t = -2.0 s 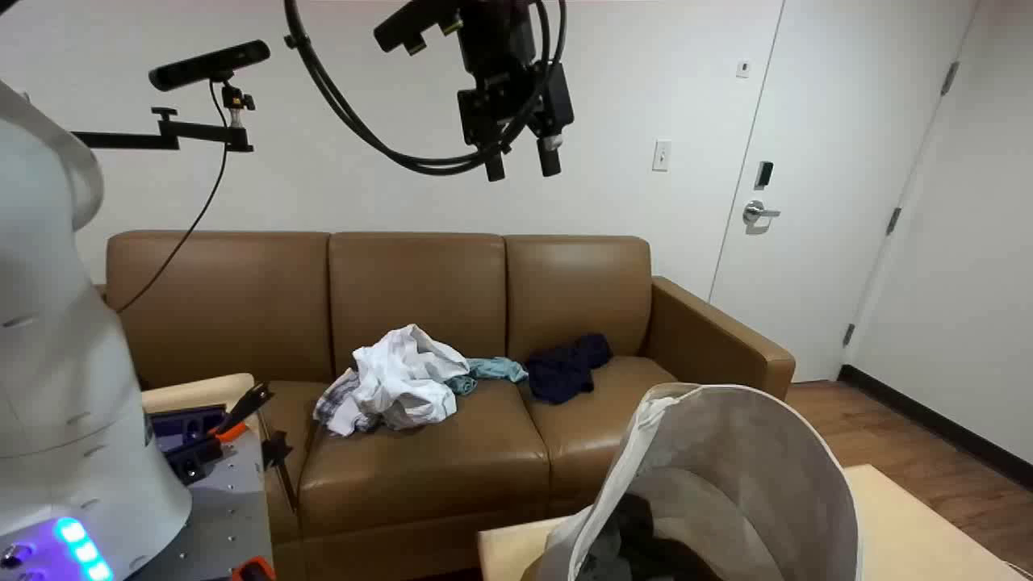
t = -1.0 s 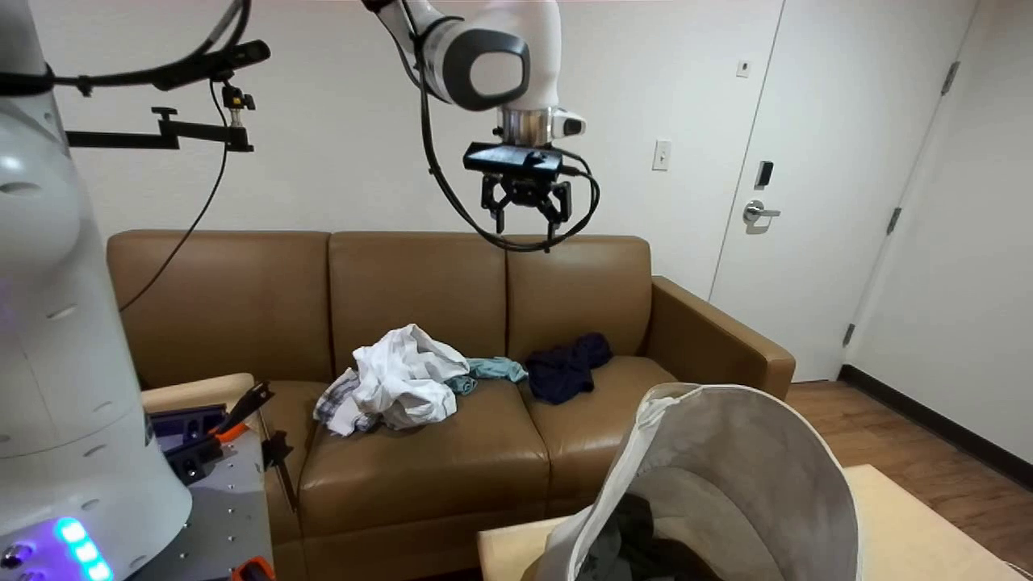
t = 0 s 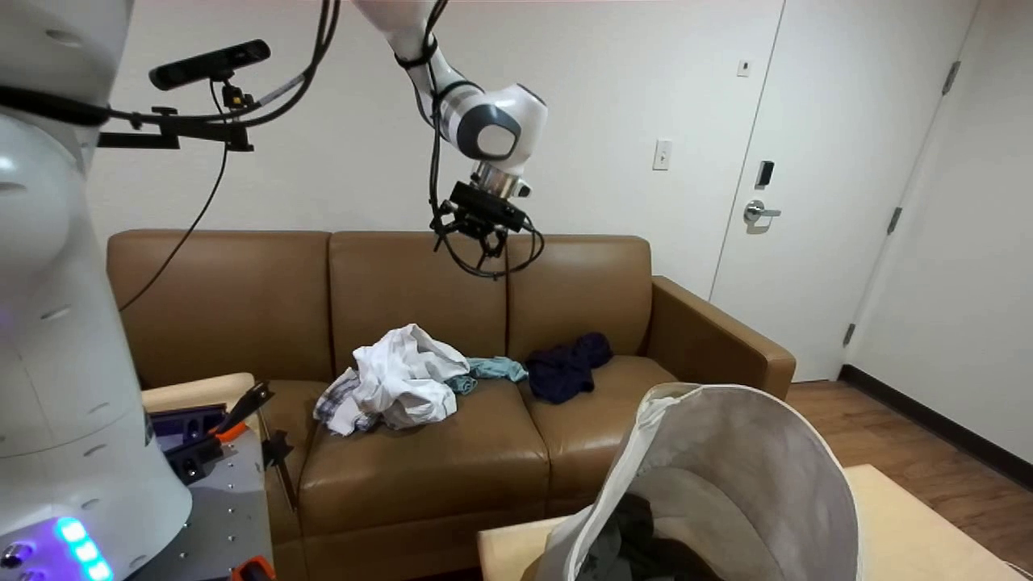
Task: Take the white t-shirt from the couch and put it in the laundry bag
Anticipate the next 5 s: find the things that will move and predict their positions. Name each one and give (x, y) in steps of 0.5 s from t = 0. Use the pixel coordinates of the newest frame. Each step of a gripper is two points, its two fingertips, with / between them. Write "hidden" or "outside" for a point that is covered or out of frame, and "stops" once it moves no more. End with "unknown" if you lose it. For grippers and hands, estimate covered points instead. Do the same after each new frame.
white t-shirt: (407, 378) (407, 378) (407, 378) (407, 380) (407, 386) (407, 389) (407, 392) (404, 393) (417, 385) (452, 374) (489, 378)
gripper: (476, 269)/(438, 252) (424, 318)/(392, 300) (426, 324)/(395, 308) (402, 358)/(372, 351) (394, 380)/(364, 377) (399, 390)/(368, 387) (392, 404)/(368, 399) (380, 409)/(371, 405) (395, 396)/(392, 394) (473, 351)/(470, 350) (476, 336)/(472, 335)

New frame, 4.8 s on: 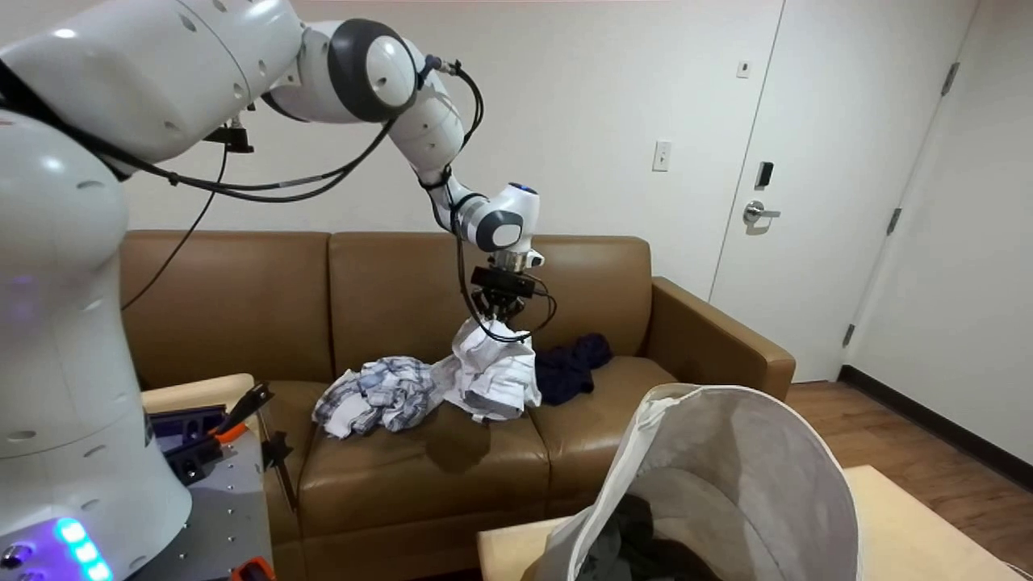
white t-shirt: (489, 371) (489, 387) (539, 351) (585, 307) (595, 286) (675, 242) (809, 211) (773, 307) (658, 430) (645, 452) (670, 504)
gripper: (493, 332)/(489, 331) (476, 341)/(472, 339) (541, 302)/(537, 302) (574, 248)/(570, 248) (593, 205)/(589, 205) (658, 169)/(652, 170) (821, 31)/(812, 39) (812, 136)/(804, 143) (644, 325)/(642, 325) (638, 310)/(636, 310) (716, 478)/(714, 473)

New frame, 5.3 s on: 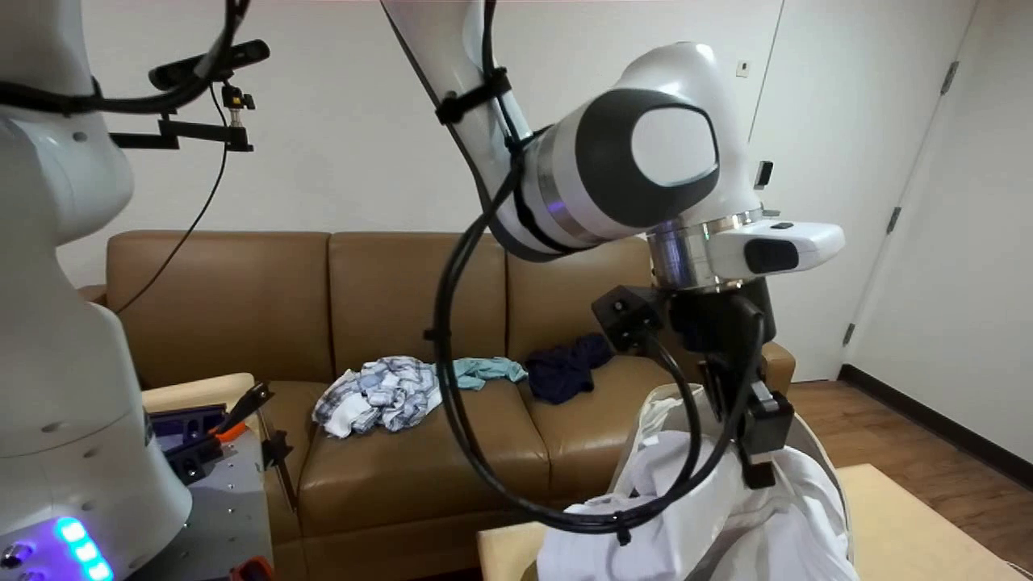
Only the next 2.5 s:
white t-shirt: (694, 533) (672, 540) (650, 546) (637, 551) (659, 549) (682, 546)
gripper: (762, 486)/(756, 480) (711, 431)/(705, 426) (621, 468)/(617, 461) (601, 517)/(591, 491) (668, 479)/(638, 420) (671, 470)/(637, 405)

